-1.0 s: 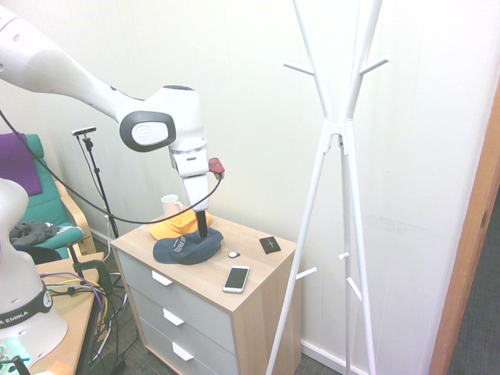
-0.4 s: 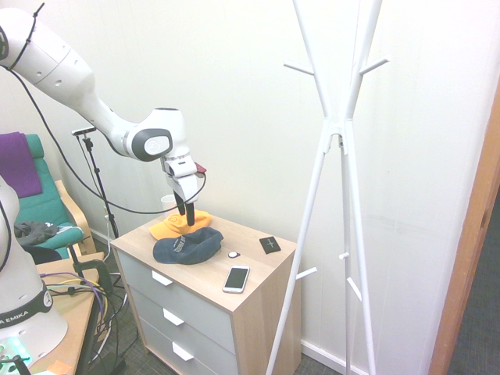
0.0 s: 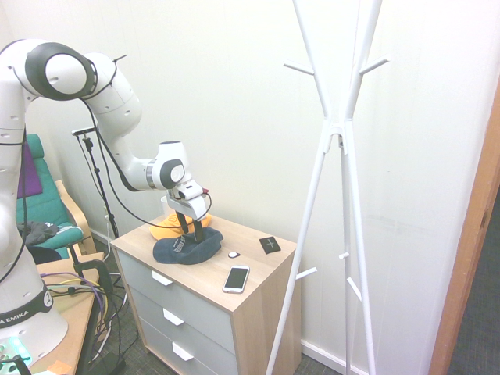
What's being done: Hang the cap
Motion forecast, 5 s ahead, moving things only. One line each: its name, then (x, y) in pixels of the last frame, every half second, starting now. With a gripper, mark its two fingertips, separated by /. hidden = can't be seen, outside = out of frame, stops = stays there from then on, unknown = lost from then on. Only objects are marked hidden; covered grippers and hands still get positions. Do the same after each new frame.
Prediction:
dark blue baseball cap: (188, 246) (188, 246) (188, 246) (188, 247) (195, 236) (223, 190) (238, 143) (253, 96) (264, 99) (274, 115) (280, 125)
gripper: (199, 237)/(187, 231) (210, 250)/(198, 244) (209, 249)/(199, 245) (206, 247)/(201, 245) (208, 225)/(208, 225) (220, 161)/(220, 161) (250, 70)/(250, 70) (245, 24)/(245, 24) (259, 64)/(259, 64) (256, 83)/(256, 83) (256, 84)/(256, 84)

